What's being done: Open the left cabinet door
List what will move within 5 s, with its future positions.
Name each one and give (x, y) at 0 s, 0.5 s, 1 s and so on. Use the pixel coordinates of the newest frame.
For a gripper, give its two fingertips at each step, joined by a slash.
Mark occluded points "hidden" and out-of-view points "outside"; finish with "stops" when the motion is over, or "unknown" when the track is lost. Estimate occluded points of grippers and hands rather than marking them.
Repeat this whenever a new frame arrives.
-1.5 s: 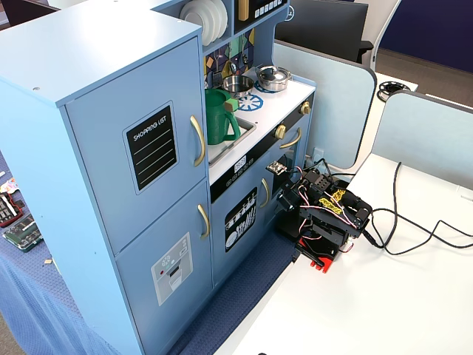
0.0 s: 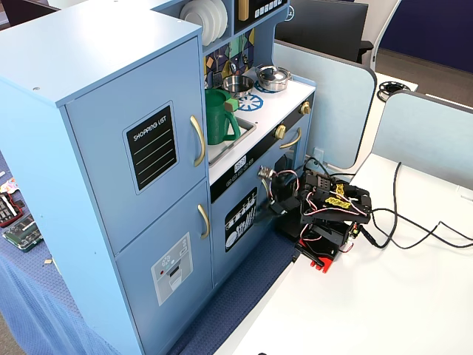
blue cabinet door with shopping list: (147, 143) (147, 143) (148, 143) (153, 145) (162, 150) (166, 154) (168, 156) (169, 157) (173, 169) stops
black robot gripper: (253, 221)/(251, 214) (229, 187)/(230, 174) (210, 160)/(212, 143) (208, 164)/(206, 145) (216, 180)/(211, 159) (239, 173)/(236, 153) (254, 158)/(251, 141) (230, 169)/(227, 152) (238, 204)/(232, 186) (234, 193)/(231, 178) (253, 208)/(250, 200)

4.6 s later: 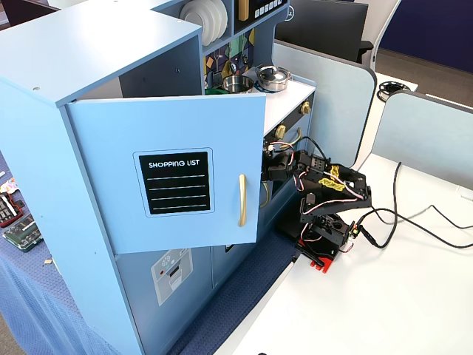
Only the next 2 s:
black robot gripper: (232, 188)/(230, 174) (259, 210)/(257, 204) (273, 215)/(271, 211) stops

